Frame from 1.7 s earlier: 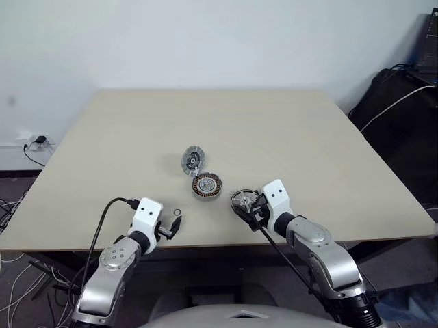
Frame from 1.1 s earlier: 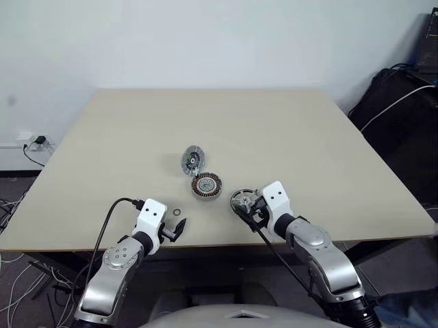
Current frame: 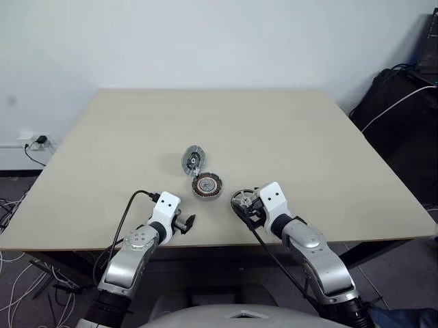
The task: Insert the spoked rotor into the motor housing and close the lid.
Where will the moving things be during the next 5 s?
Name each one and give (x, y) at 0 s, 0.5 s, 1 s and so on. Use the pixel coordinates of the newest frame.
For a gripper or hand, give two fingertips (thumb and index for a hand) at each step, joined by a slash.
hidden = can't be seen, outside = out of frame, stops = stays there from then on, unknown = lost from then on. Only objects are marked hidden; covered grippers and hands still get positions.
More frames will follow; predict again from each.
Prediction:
small metal ring: (177, 212) hidden hidden hidden hidden hidden (208, 183) (207, 183) (206, 183) (205, 183) hidden
left gripper: (172, 208)/(196, 215) (186, 197)/(202, 202) (201, 186)/(208, 188) (207, 181)/(213, 183) (206, 180)/(218, 183) (197, 178)/(218, 183) (178, 187)/(202, 192) (169, 197)/(194, 202) (169, 201)/(194, 206) stops
right gripper: (247, 208)/(250, 205) (247, 207)/(250, 205) (247, 207)/(250, 204) (247, 207)/(249, 204) (246, 206)/(249, 204) (245, 206)/(248, 203) (237, 201)/(240, 198) (224, 193)/(227, 190) (211, 185)/(213, 182) (203, 181)/(206, 179) (201, 182)/(204, 179)

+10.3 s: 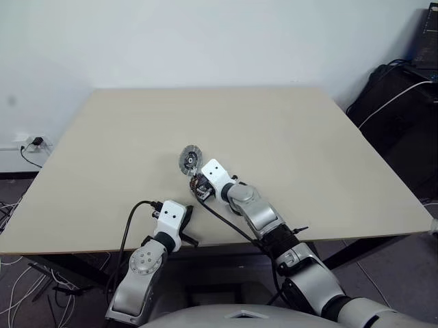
right gripper: (198, 184)/(201, 182) (200, 185)/(203, 183) (201, 186)/(203, 183) (198, 181)/(201, 178) (203, 184)/(205, 182) (207, 183)/(209, 180) (267, 180)/(270, 178) (266, 188)/(267, 184) (262, 194)/(262, 189) (257, 202)/(256, 196) (251, 210)/(250, 203)

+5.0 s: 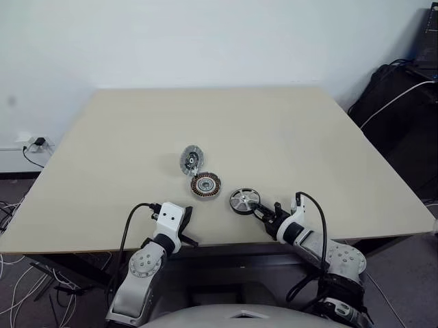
spoked rotor: (245, 202) (238, 196) (213, 172) (203, 178) (203, 180) (204, 183) stops
right gripper: (251, 210)/(250, 203) (244, 204)/(244, 198) (220, 180)/(219, 175) (209, 184)/(208, 179) (207, 186)/(207, 181) (218, 186)/(217, 181) (229, 187)/(227, 180) (226, 187)/(225, 183) (211, 183)/(214, 180) (199, 182)/(201, 180) (198, 186)/(200, 183)

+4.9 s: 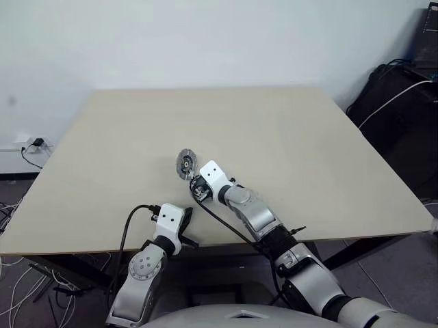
spoked rotor: (205, 186) (205, 186) (205, 186) (205, 186) (206, 186) (212, 185) (218, 185) (229, 180) (227, 186) (225, 192) (219, 193)
motor housing with copper coils: (205, 188) (205, 188) (205, 188) (205, 188) (206, 188) (212, 187) (218, 187) (228, 182) (226, 188) (225, 194) (219, 194)
round grey motor lid: (187, 164) (187, 164) (187, 164) (187, 164) (189, 164) (201, 161) (212, 159) (233, 154) (239, 162) (244, 171) (241, 172)
right gripper: (196, 185)/(199, 182) (203, 187)/(205, 184) (210, 199)/(210, 190) (208, 198)/(207, 187) (207, 198)/(205, 184) (211, 198)/(213, 181) (214, 197)/(221, 178) (219, 191)/(232, 173) (213, 195)/(222, 183) (206, 199)/(212, 192) (199, 197)/(203, 193)

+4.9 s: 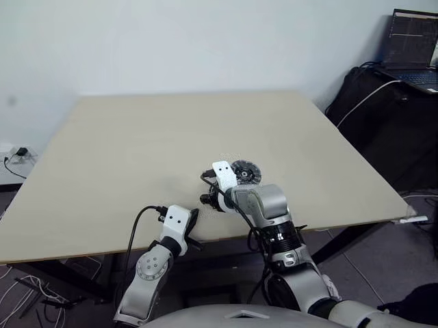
spoked rotor: (222, 195) (208, 184) (209, 186) (214, 185) (231, 192) (237, 195) stops
motor housing with copper coils: (222, 196) (208, 187) (209, 188) (214, 187) (231, 194) (237, 197) stops
round grey motor lid: (245, 174) (225, 166) (229, 166) (233, 166) (240, 168) stops
right gripper: (201, 200)/(204, 197) (194, 182)/(198, 178) (192, 190)/(195, 186) (220, 205)/(220, 199) (220, 207)/(220, 201) (220, 208)/(220, 202) (222, 208)/(222, 201) (228, 206)/(228, 199) (237, 204)/(236, 196) (244, 204)/(242, 193) (245, 210)/(242, 187)
human hand: outside outside outside (245, 163)/(240, 169) (246, 169)/(242, 168) (244, 172)/(242, 173) (257, 172)/(257, 177) outside outside outside outside

